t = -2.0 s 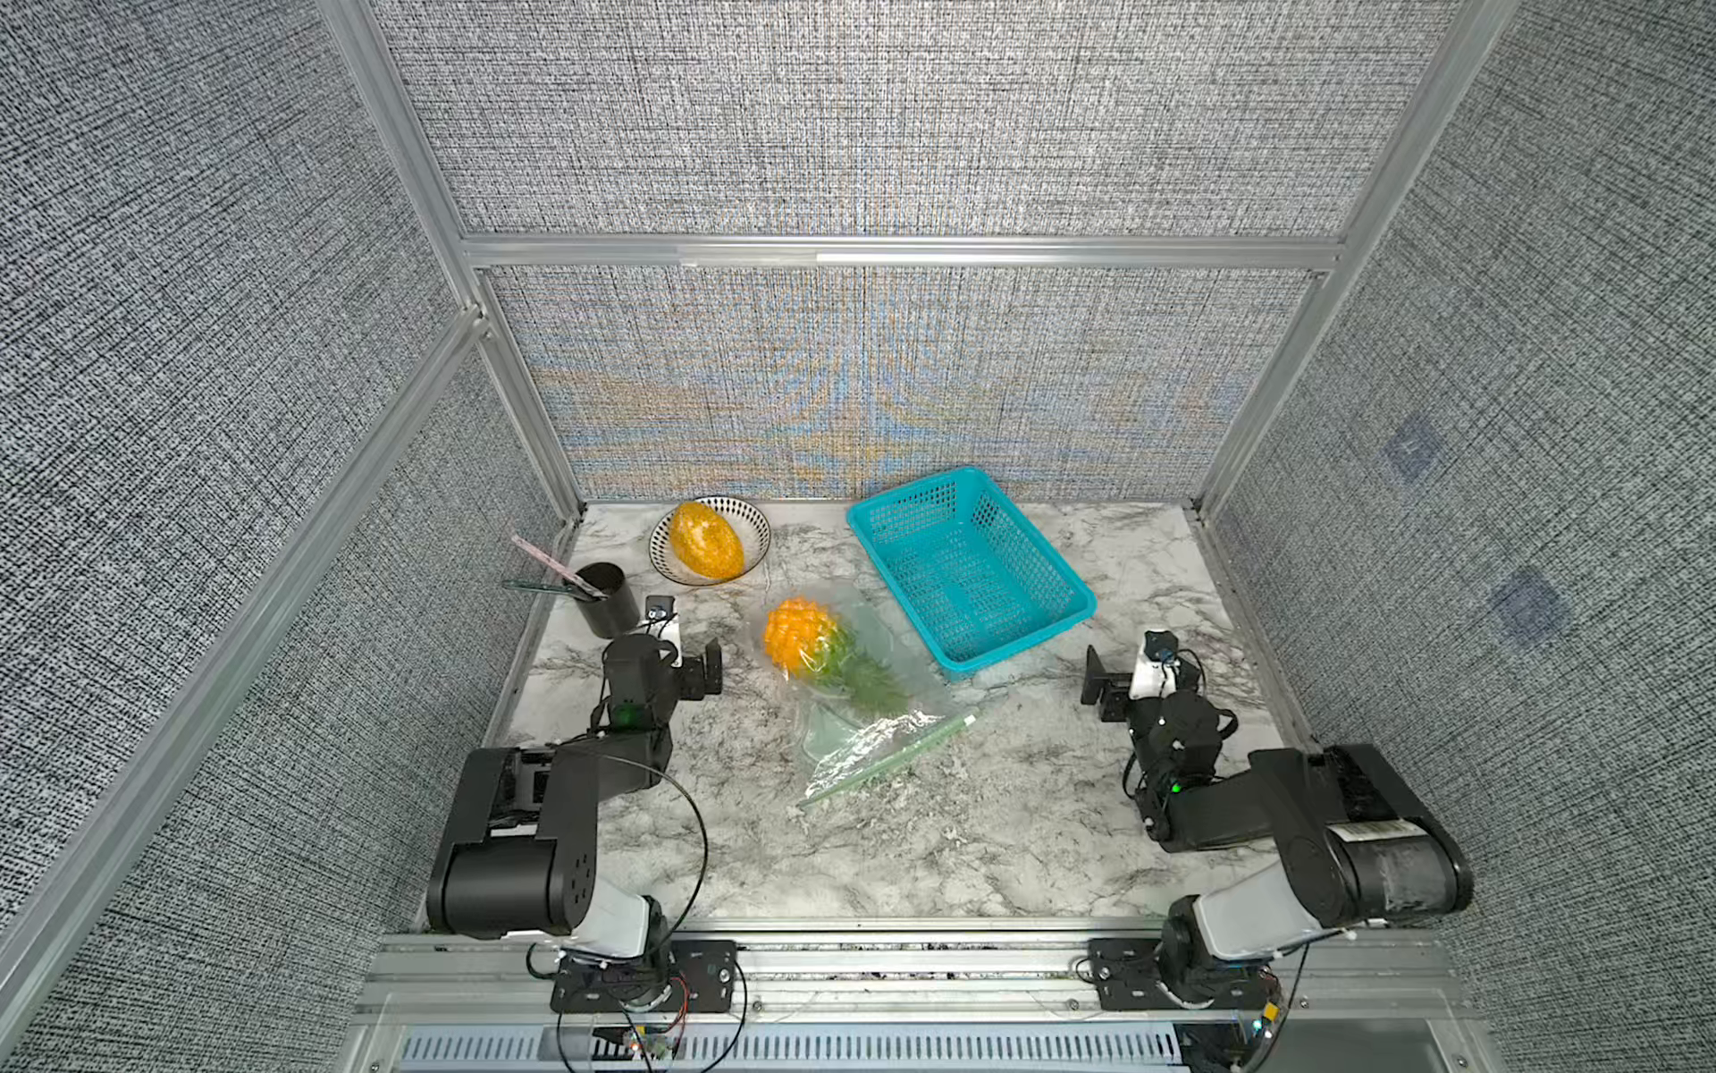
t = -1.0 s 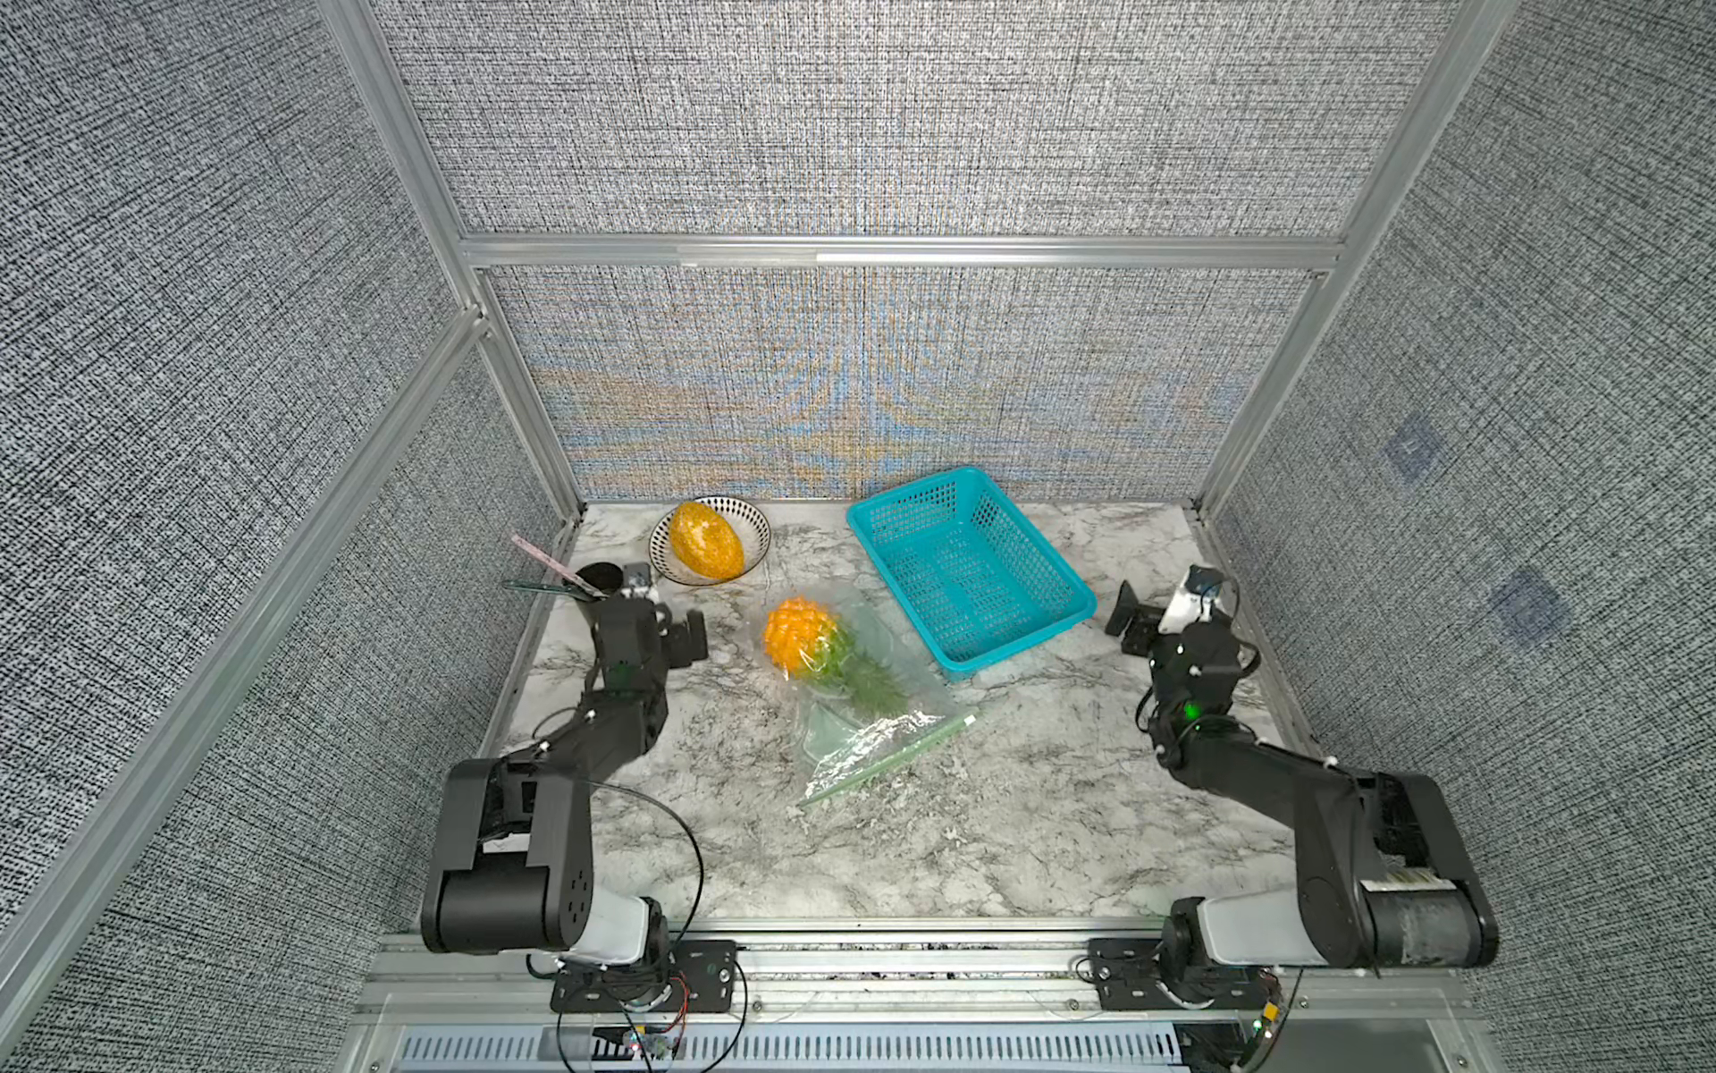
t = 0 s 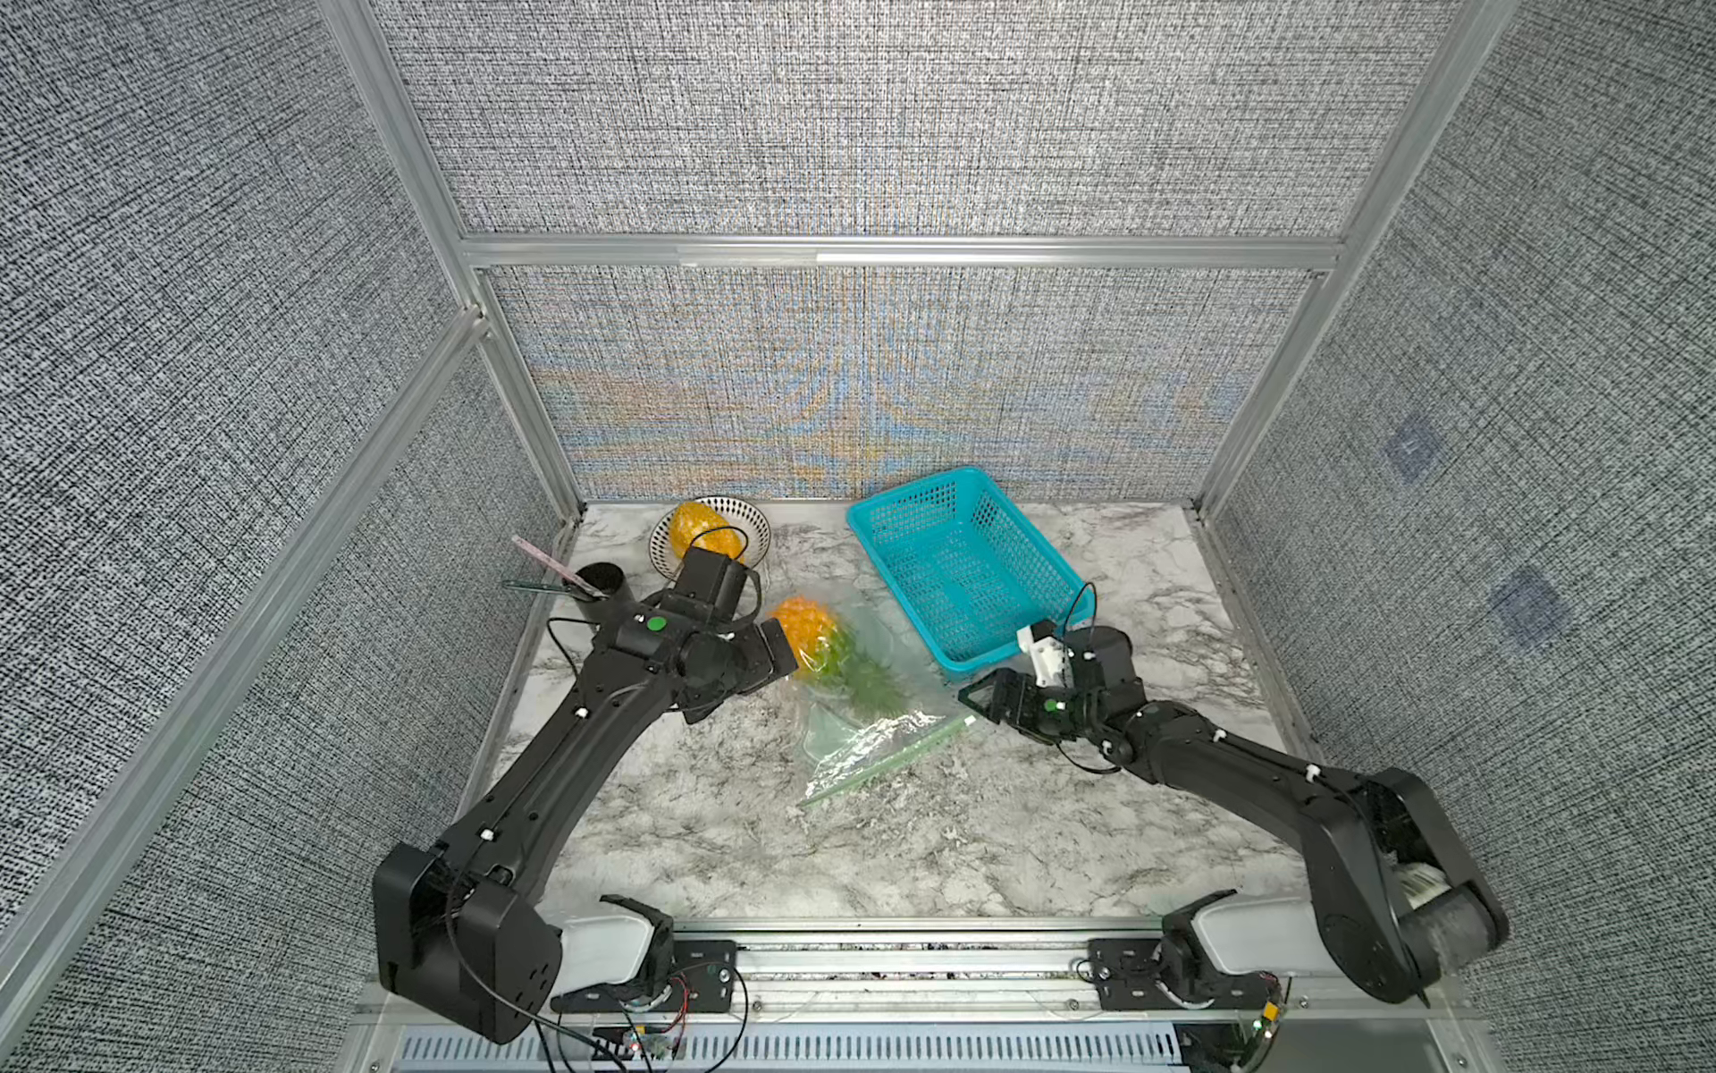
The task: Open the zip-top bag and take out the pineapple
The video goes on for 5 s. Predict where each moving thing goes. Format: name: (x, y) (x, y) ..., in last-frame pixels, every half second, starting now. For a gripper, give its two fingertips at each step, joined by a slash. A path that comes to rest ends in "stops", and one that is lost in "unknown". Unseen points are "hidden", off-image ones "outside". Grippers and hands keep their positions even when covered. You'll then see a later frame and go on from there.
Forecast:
clear zip-top bag: (855, 695) (855, 695) (855, 679) (861, 681) (859, 682) (865, 688) (889, 715) (913, 734) (939, 759) (949, 763) (955, 764)
toy pineapple: (828, 655) (828, 655) (823, 649) (823, 657) (819, 662) (826, 673) hidden (890, 742) (957, 770) stops
robot's left gripper: (722, 696)/(787, 661) (760, 701)/(836, 707) (852, 686)/(913, 741) (851, 695)/(909, 752) (854, 700)/(911, 744) (891, 700)/(894, 702) (939, 704)/(941, 705) (942, 699)/(943, 701) (923, 708)/(924, 710) (965, 715)/(968, 720) (984, 719)/(988, 726)
robot's right gripper: (961, 694)/(995, 711) (948, 706)/(951, 708) (928, 678)/(929, 680) (919, 678)/(921, 681) (919, 675)/(920, 678) (928, 679)/(929, 682) (943, 643)/(964, 669) (973, 620)/(999, 638) (985, 621)/(1004, 626) (998, 627)/(1009, 624) (1025, 639)/(1033, 634)

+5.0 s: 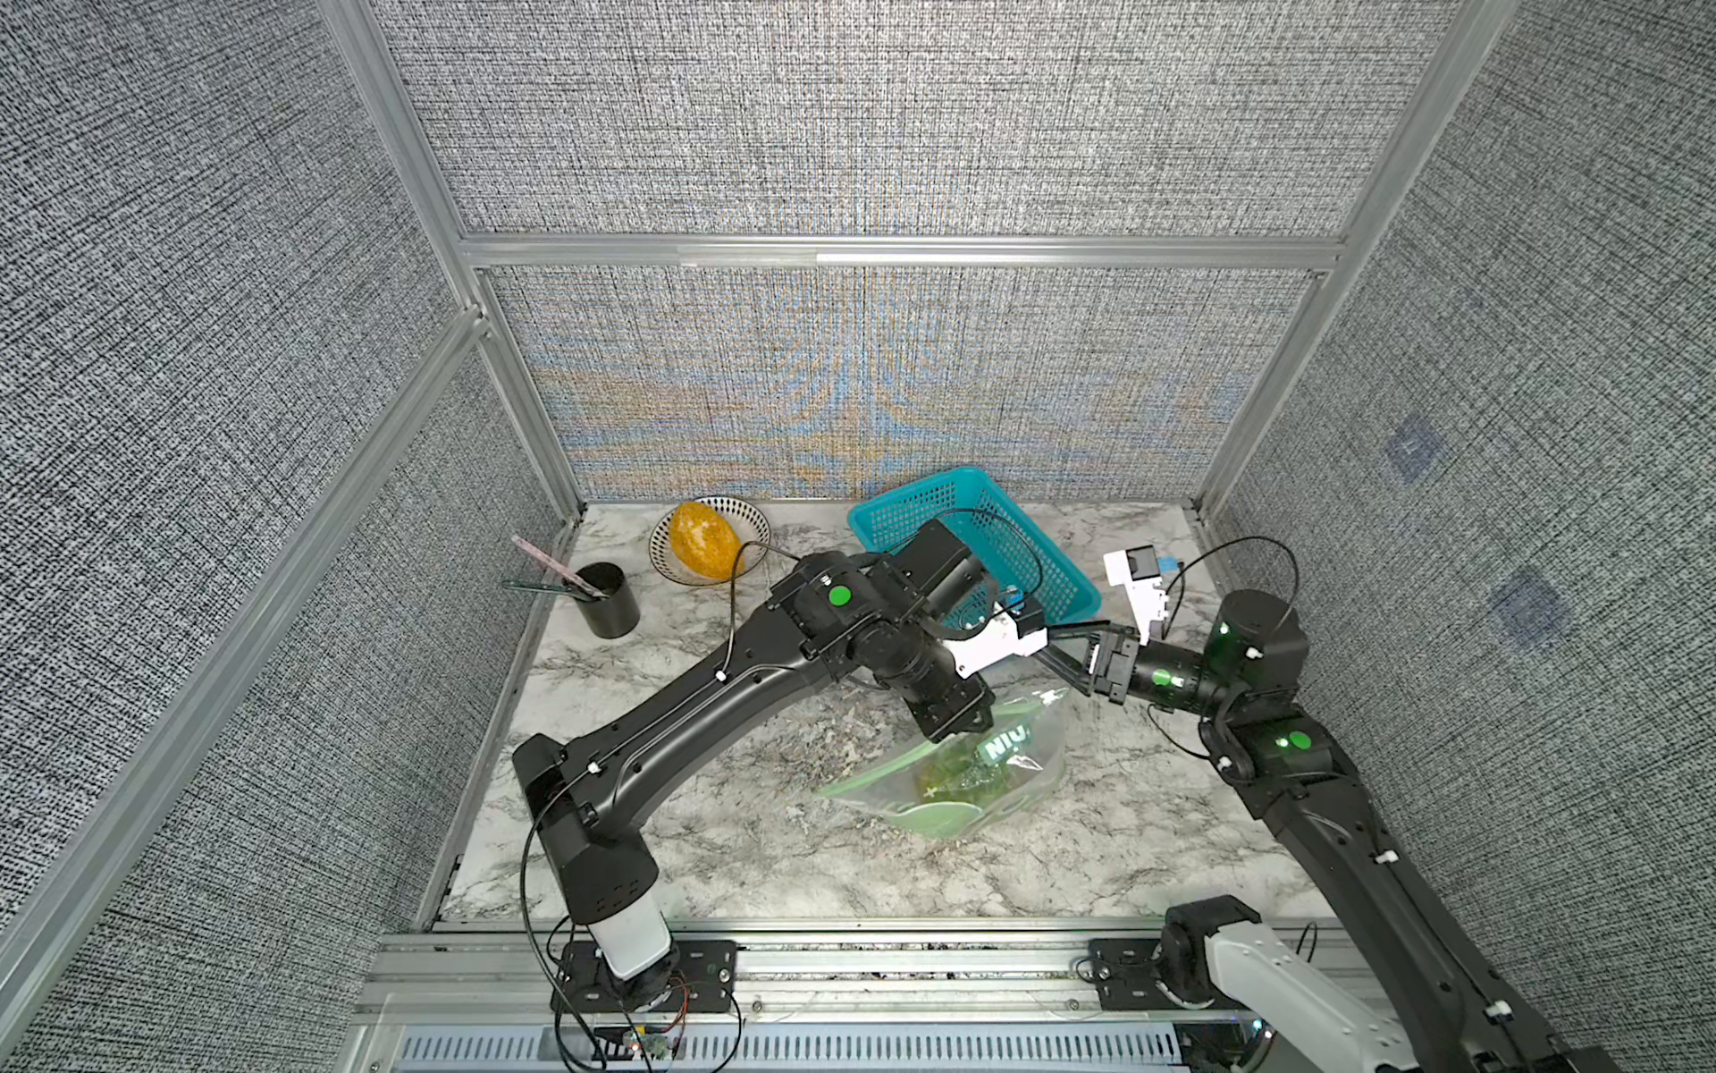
robot's left gripper: (984, 719)/(988, 726) (974, 716)/(978, 720) (976, 705)/(979, 708) (970, 702)/(973, 704) (957, 707)/(958, 707) (950, 706)/(951, 707) (949, 706)/(950, 707) (947, 710)/(948, 710) (955, 668)/(977, 685) (980, 647)/(1002, 662) (991, 653)/(1007, 663)
robot's right gripper: (1023, 639)/(1031, 634) (1034, 660)/(1038, 654) (1039, 665)/(1041, 659) (1037, 675)/(1039, 671) (1034, 668)/(1036, 666) (1035, 662)/(1035, 662) (1026, 675)/(1028, 673) (1014, 674)/(1015, 673) (1008, 671)/(1008, 671) stops

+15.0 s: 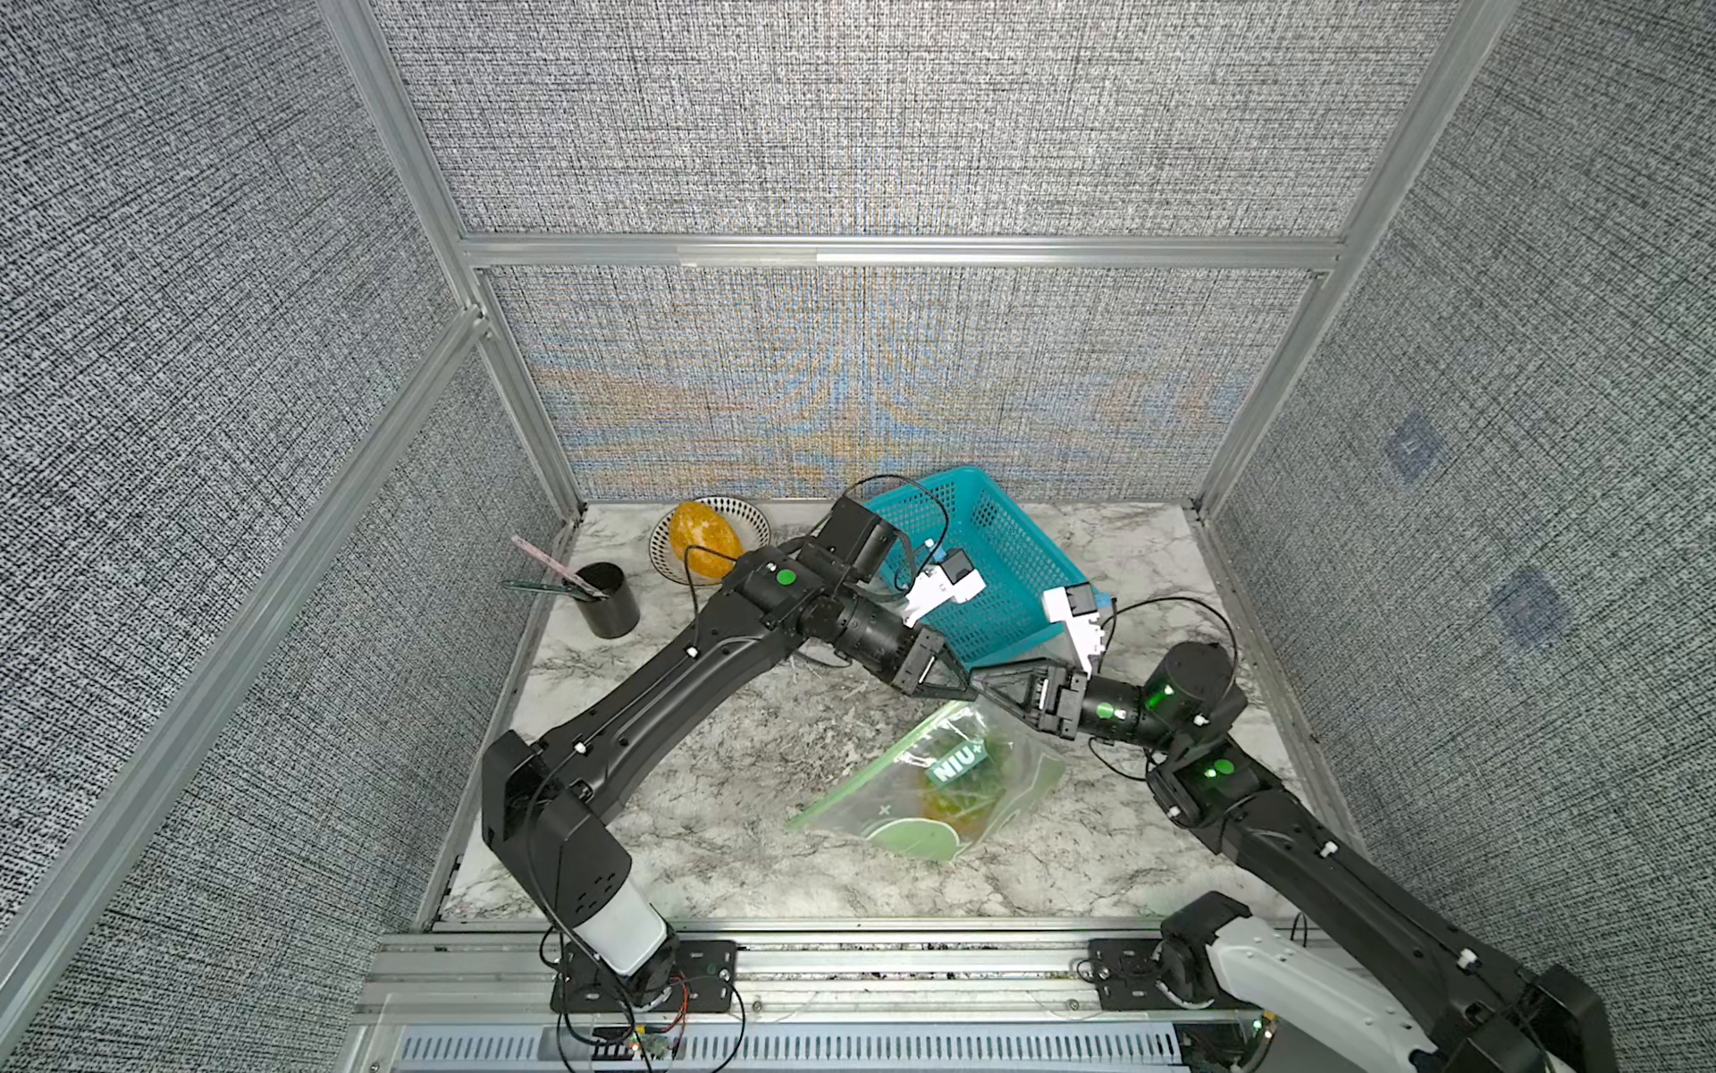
clear zip-top bag: (938, 775) (936, 768) (940, 772) (941, 775) (943, 772) (944, 765) (952, 755) (961, 747) (967, 737) stops
robot's left gripper: (972, 692)/(975, 693) (973, 683)/(976, 685) (972, 684)/(975, 686) (967, 692)/(970, 693) (960, 697)/(964, 699) (951, 712)/(954, 715) (937, 729)/(941, 732) (899, 748)/(903, 751) (870, 763)/(873, 765) (859, 721)/(889, 739) (910, 667)/(939, 677)
robot's right gripper: (970, 679)/(969, 675) (970, 698)/(969, 695) (970, 695)/(970, 694) (970, 689)/(970, 689) (972, 684)/(972, 684) (986, 667)/(986, 667) (1009, 651)/(1009, 651) (1018, 647)/(1018, 647) (1020, 630)/(1020, 630) stops

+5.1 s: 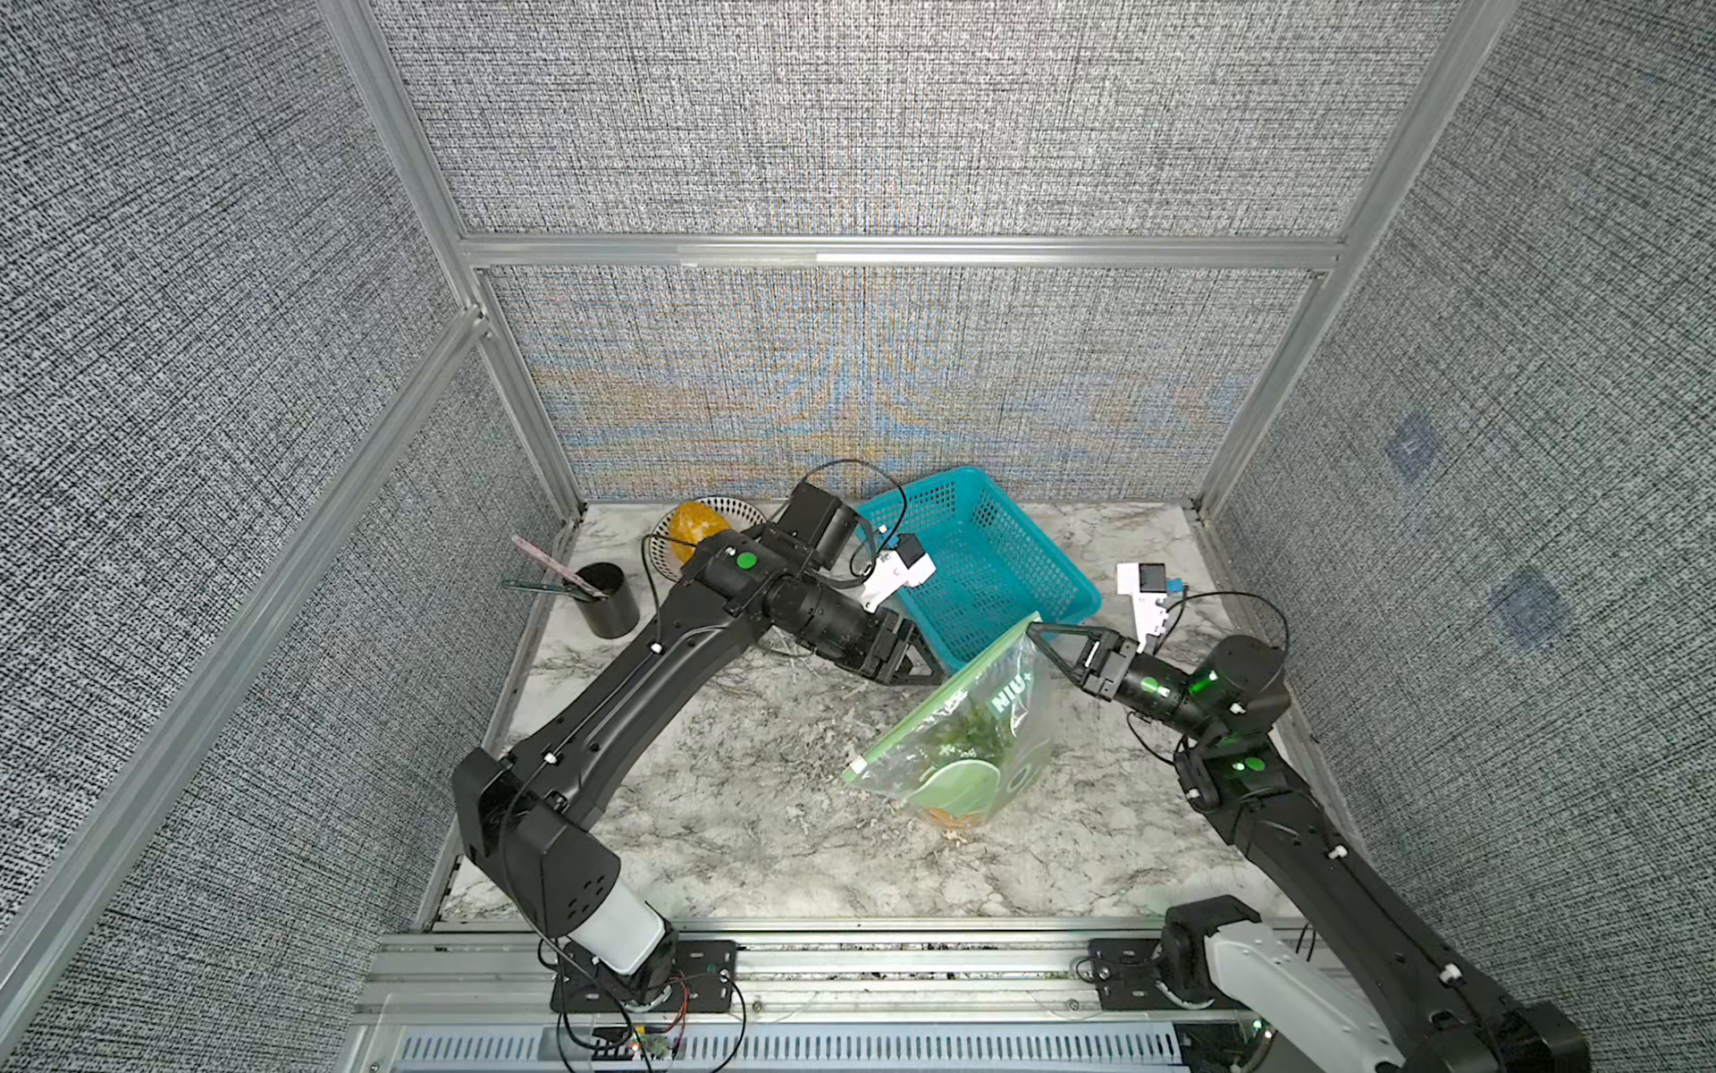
clear zip-top bag: (965, 732) (970, 723) (946, 695) (816, 657) (839, 670) (856, 676) (853, 674) (859, 680) (880, 693) (894, 710) (898, 719)
toy pineapple: (965, 765) (967, 758) (944, 737) (788, 693) (795, 696) (806, 700) (802, 695) (817, 695) (831, 698) stops
robot's left gripper: (912, 669)/(941, 678) (942, 723)/(960, 730) (921, 686)/(921, 687) (816, 636)/(817, 637) (869, 677)/(874, 679) (872, 672)/(893, 679) (868, 669)/(881, 673) (871, 666)/(872, 666) (867, 665)/(881, 670) stops
robot's right gripper: (1029, 627)/(1029, 627) (1032, 610)/(1032, 610) (1034, 610)/(1038, 613) (1004, 619)/(1008, 623) (932, 632)/(943, 642) (904, 634)/(908, 640) (907, 638)/(908, 639) (913, 647)/(925, 655) (952, 691)/(956, 693) (959, 734)/(983, 745) (975, 734)/(1010, 748)

